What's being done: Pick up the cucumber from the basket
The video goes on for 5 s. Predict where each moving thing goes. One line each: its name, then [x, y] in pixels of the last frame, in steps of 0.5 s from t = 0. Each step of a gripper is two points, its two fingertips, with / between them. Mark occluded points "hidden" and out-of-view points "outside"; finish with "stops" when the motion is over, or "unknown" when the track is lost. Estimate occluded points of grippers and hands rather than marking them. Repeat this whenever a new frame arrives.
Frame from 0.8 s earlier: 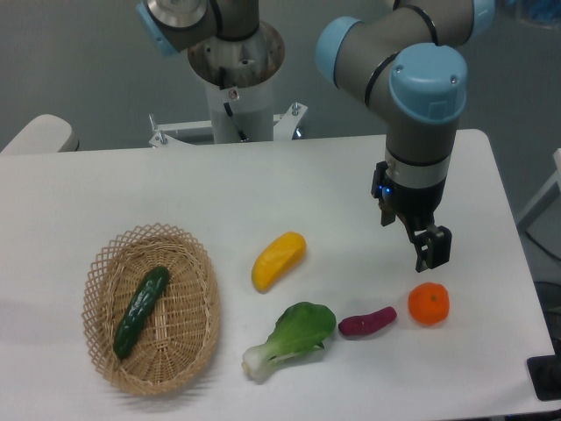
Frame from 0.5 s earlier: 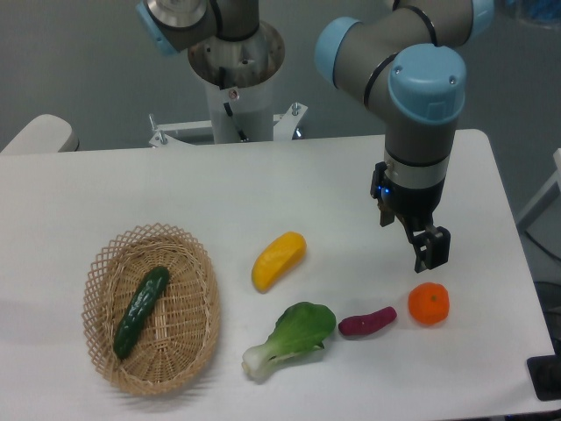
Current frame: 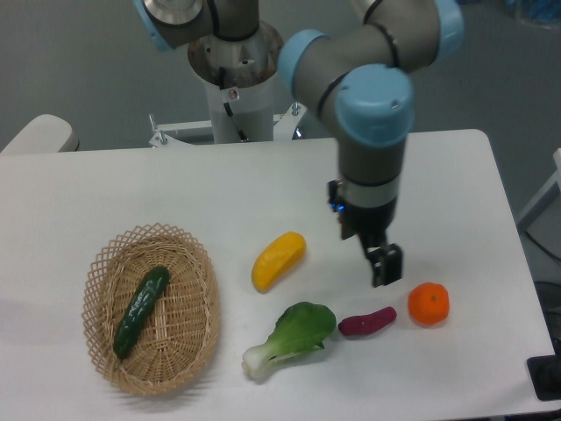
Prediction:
green cucumber: [140, 311] [140, 311] [140, 311] [140, 311] [140, 311] [139, 310] [136, 313] [148, 336] [238, 325] [314, 301] [331, 291]
gripper: [382, 283]/[353, 239] [290, 297]/[254, 261] [215, 282]/[170, 262] [181, 295]/[139, 276] [165, 299]/[124, 279] [161, 302]/[127, 285] [147, 300]/[140, 296] [154, 321]/[148, 318] [255, 310]/[249, 305] [339, 289]/[333, 283] [352, 285]/[346, 279]

